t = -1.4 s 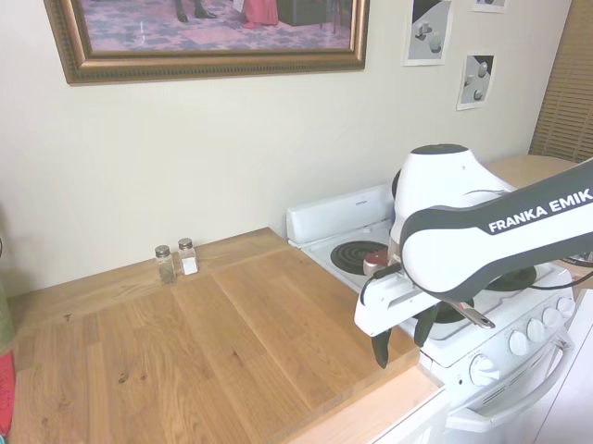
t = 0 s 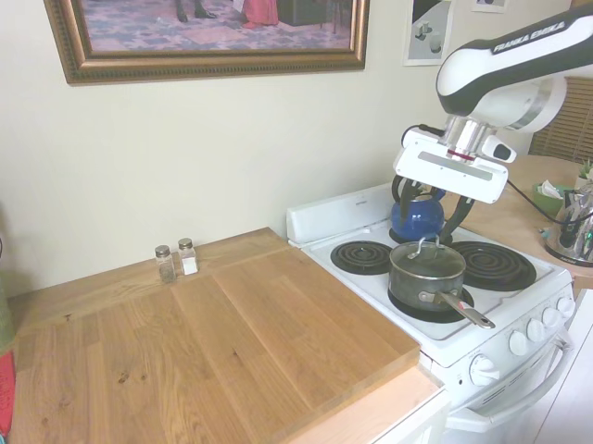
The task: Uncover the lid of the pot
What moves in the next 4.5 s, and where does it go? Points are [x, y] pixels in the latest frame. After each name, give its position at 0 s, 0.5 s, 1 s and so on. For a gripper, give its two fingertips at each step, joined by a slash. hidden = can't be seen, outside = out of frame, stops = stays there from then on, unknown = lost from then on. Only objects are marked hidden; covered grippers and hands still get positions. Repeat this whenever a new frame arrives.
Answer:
glass pot lid: [427, 259] [427, 259] [427, 258] [428, 255] [434, 243] [372, 261] [327, 304] [318, 324] [315, 331] [315, 329]
robot gripper: [403, 221]/[440, 241] [404, 227]/[436, 243] [414, 240]/[434, 247] [424, 239]/[431, 241] [431, 228]/[437, 230] [366, 242]/[374, 242] [322, 289]/[330, 287] [314, 310]/[321, 307] [315, 318]/[323, 315] [312, 316]/[322, 314]

